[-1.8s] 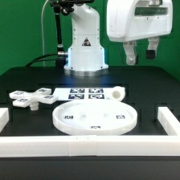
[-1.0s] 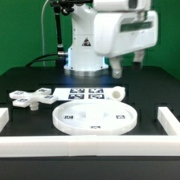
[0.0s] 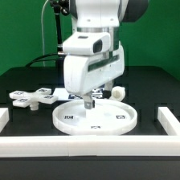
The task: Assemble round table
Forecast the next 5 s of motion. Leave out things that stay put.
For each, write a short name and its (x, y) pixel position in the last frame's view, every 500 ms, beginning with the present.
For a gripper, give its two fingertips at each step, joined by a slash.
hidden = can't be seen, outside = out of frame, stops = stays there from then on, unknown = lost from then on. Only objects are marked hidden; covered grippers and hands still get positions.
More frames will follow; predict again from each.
white round tabletop: (95, 118) (95, 118) (95, 118) (98, 119) (106, 122) (117, 125) (119, 126) stops
gripper: (91, 107)/(105, 98) (89, 119)/(103, 109) (89, 118)/(99, 111) (89, 117)/(98, 111) (109, 124)/(116, 117) (115, 126)/(121, 118) (112, 124)/(122, 113) (104, 100)/(119, 93) (99, 92)/(117, 87) (93, 93)/(117, 90) (95, 91)/(120, 90)

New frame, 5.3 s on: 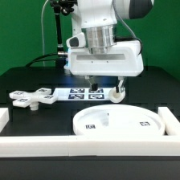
white cylindrical table leg: (117, 94) (117, 94) (117, 94) (117, 94) (117, 94) (117, 94) (116, 91) (119, 75) (121, 73) (122, 68) (118, 77)
gripper: (96, 91)/(119, 92) (98, 91)/(119, 93) (100, 91)/(122, 91) (106, 90)/(128, 90) (105, 94)/(127, 95) (106, 96)/(127, 97) (110, 96)/(123, 97) (112, 81)/(127, 80) (112, 78)/(128, 77) (111, 68)/(129, 65) (110, 73)/(128, 70)

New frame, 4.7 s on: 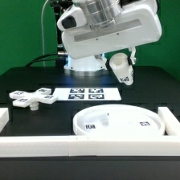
white cylindrical table leg: (122, 68) (116, 84) (113, 88) (116, 90) (119, 92) (120, 94) (120, 97) stops
gripper: (112, 68)/(129, 64) (107, 76)/(126, 73) (103, 77)/(122, 76) (110, 79)/(130, 77) (110, 81)/(130, 79) (109, 87)/(129, 86) (108, 88)/(128, 87) (103, 86)/(133, 84) (103, 75)/(135, 73) (104, 82)/(135, 78) (107, 87)/(138, 82)

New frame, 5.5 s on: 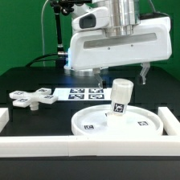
white cylindrical table leg: (121, 98) (120, 98) (120, 98) (118, 98) (117, 98) (116, 97) (118, 98) (118, 98) stops
gripper: (107, 89)/(138, 85) (105, 94)/(136, 90) (110, 94)/(129, 91) (110, 94)/(129, 91) (106, 92)/(124, 92) (112, 90)/(122, 92) (117, 90)/(121, 93) (117, 88)/(128, 93) (112, 90)/(134, 92) (110, 89)/(141, 88) (109, 90)/(141, 87)

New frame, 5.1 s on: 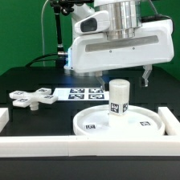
gripper: (109, 91)/(140, 87) (113, 93)/(136, 87) (115, 94)/(129, 87) (124, 95)/(121, 88) (123, 96)/(118, 90) (122, 95)/(118, 90) (115, 95)/(123, 90) (114, 95)/(128, 92) (109, 95)/(128, 93) (109, 95)/(129, 94) (110, 94)/(127, 96)

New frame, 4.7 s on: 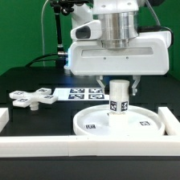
gripper: (110, 94)/(129, 94) (113, 94)/(127, 97) (118, 93)/(124, 98) (114, 92)/(129, 98) (108, 94)/(133, 96) (105, 95)/(136, 92) (106, 97)/(134, 90) (111, 99)/(129, 91) (112, 100)/(122, 92) (124, 100)/(117, 92) (128, 99)/(117, 92)

